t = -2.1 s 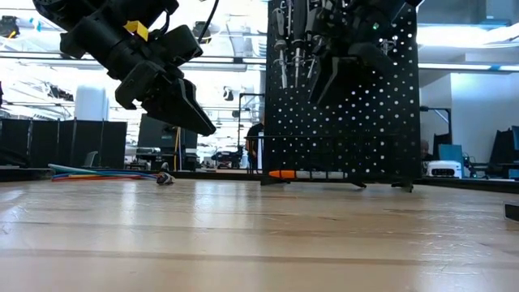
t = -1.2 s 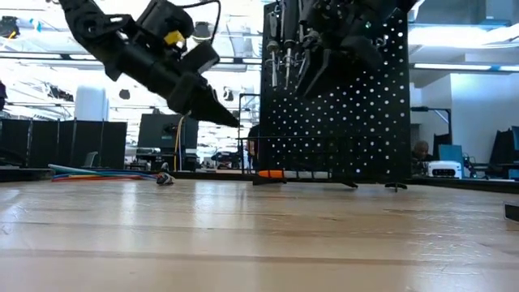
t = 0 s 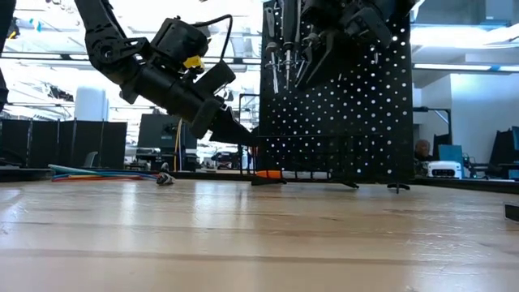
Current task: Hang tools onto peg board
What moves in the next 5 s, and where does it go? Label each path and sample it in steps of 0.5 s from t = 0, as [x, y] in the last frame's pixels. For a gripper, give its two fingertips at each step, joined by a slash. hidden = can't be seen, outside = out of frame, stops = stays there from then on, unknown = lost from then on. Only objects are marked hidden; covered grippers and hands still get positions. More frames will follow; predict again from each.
black pegboard with tools: [336, 86] [336, 86] [336, 86] [336, 86] [336, 86] [333, 86] [318, 87] [297, 90] [295, 95] [293, 99] [287, 100]
orange-capped marker: [294, 174] [294, 174] [294, 174] [294, 174] [294, 174] [293, 175] [288, 175] [279, 175] [277, 173] [276, 172] [271, 173]
robot's left gripper: [256, 141]/[256, 144] [255, 142]/[256, 145] [255, 143]/[255, 146] [247, 135]/[246, 140] [264, 112]/[261, 120] [259, 142]/[255, 152] [247, 155]/[245, 158] [240, 158]/[239, 160] [243, 154]/[242, 156] [239, 154]/[238, 156] [237, 154]/[235, 159]
robot's right gripper: [307, 91]/[297, 94] [300, 132]/[299, 132] [306, 134]/[305, 134] [356, 141]/[356, 141] [352, 104]/[352, 105] [342, 162]/[346, 157] [331, 164]/[331, 163] [322, 163]/[322, 163] [321, 162]/[320, 161] [315, 155]/[315, 155] [314, 152]/[314, 149]

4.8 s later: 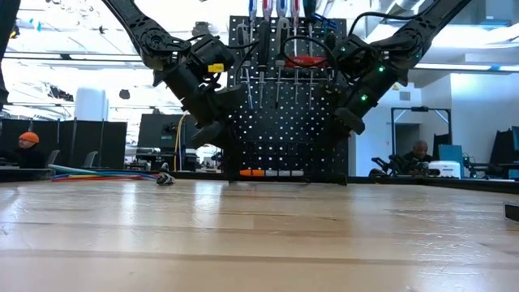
small black box: [516, 213] [516, 213] [516, 213] [516, 213] [516, 213] [505, 211] [425, 189] [284, 123] [294, 140] [303, 157] [311, 170]
robot's left gripper: [238, 154]/[237, 156] [233, 145]/[231, 151] [220, 126]/[218, 131] [201, 125]/[196, 130] [163, 155]/[155, 160] [154, 165]/[147, 173] [160, 163]/[152, 171] [160, 163]/[153, 170] [159, 163]/[151, 170] [160, 170]/[150, 179] [168, 54]/[165, 48]
robot's right gripper: [313, 152]/[313, 150] [316, 144]/[317, 141] [333, 124]/[330, 123] outside/[480, 54] outside outside [381, 209]/[376, 201] [282, 124]/[285, 120] [283, 129]/[289, 115] [338, 123]/[335, 116] [384, 83]/[379, 89]

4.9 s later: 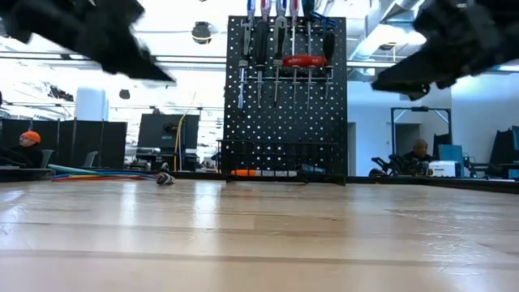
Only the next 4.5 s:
robot's left gripper: [177, 81]/[173, 79] [130, 44]/[123, 34] [139, 62]/[132, 55] [139, 68]/[132, 62] [138, 74]/[130, 70] [140, 85]/[134, 81] [140, 83]/[135, 77] [141, 81]/[136, 75] [141, 81]/[136, 75] [137, 77]/[129, 70]
robot's right gripper: [375, 86]/[370, 94] [412, 51]/[412, 52] [455, 27]/[454, 28] outside [423, 46]/[423, 47] [408, 78]/[408, 78] stops

